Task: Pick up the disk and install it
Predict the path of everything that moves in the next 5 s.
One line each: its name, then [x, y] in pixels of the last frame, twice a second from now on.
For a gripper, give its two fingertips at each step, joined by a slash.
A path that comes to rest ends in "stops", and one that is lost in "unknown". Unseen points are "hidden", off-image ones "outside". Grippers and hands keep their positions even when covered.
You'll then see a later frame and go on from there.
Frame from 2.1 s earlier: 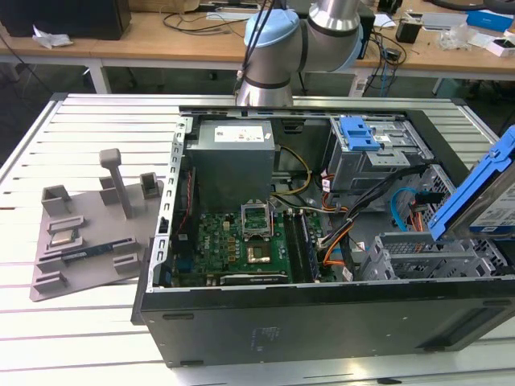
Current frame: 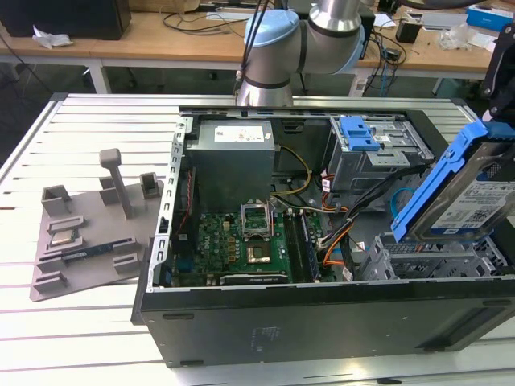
hard disk in blue caddy: [477, 187] [475, 189] [472, 191] [470, 193] [464, 200] [456, 210] [448, 220] [440, 229] [433, 237] [425, 246] [418, 254]
gripper: [480, 152]/[496, 172] [480, 152]/[496, 172] [478, 154]/[494, 174] [475, 159]/[490, 180] [470, 163]/[485, 183] [461, 175]/[475, 195] [452, 189]/[464, 209] [446, 198]/[458, 218] [445, 198]/[458, 219] [444, 197]/[458, 220] [450, 209]/[451, 210]

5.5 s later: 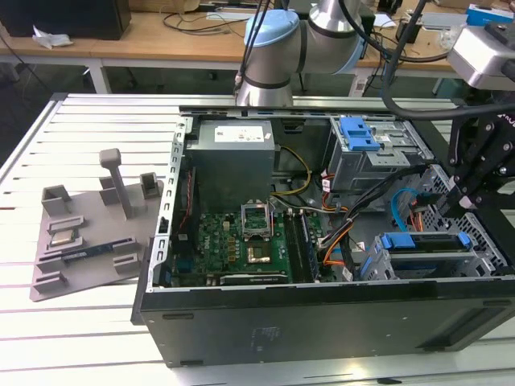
gripper: [450, 210]/[450, 210] [451, 194]/[452, 195] [438, 186]/[438, 187] [439, 188]/[439, 188] [437, 192]/[438, 192] [435, 189]/[440, 197] [433, 193]/[438, 201] [433, 196]/[438, 204] [434, 197]/[439, 205] [435, 199]/[438, 203] [442, 211]/[445, 215]

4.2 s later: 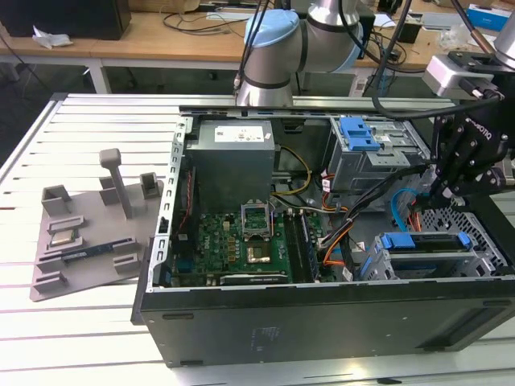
red and orange power cable: [419, 212] [422, 216] [425, 219] [428, 222] stops
gripper: [435, 199]/[437, 203] [436, 201]/[439, 205] [445, 217]/[448, 221] [447, 224]/[450, 228] [447, 226]/[450, 230] [447, 227]/[449, 231] [446, 229]/[449, 233] [445, 229]/[448, 234] [450, 218]/[455, 227] [466, 201]/[466, 202] [468, 199]/[468, 200]

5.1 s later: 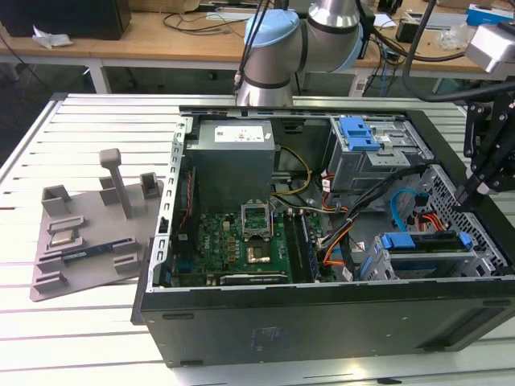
blue SATA data cable: [403, 205] [403, 205] [403, 205] [403, 205] [403, 205] [403, 205] [404, 206] [404, 206] [406, 209] [408, 212] [410, 214]
gripper: [468, 199]/[468, 200] [468, 199]/[468, 200] [467, 198]/[469, 201] [462, 192]/[472, 205] [438, 186]/[446, 198] [419, 192]/[426, 203] [418, 192]/[425, 204] [421, 196]/[423, 200] [423, 201]/[426, 205] [426, 218]/[429, 222] [429, 224]/[431, 228]

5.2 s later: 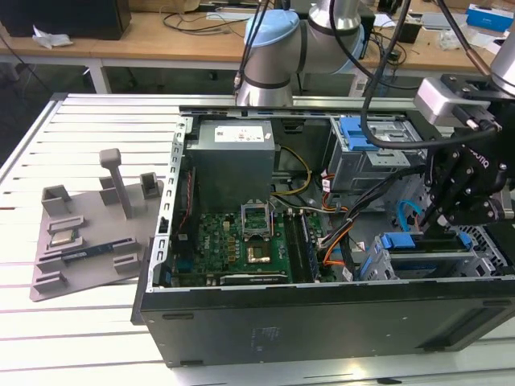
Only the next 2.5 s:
gripper: [430, 225]/[432, 229] [431, 225]/[433, 229] [430, 226]/[432, 230] [428, 229]/[431, 232] [427, 226]/[432, 235] [433, 214]/[438, 223]

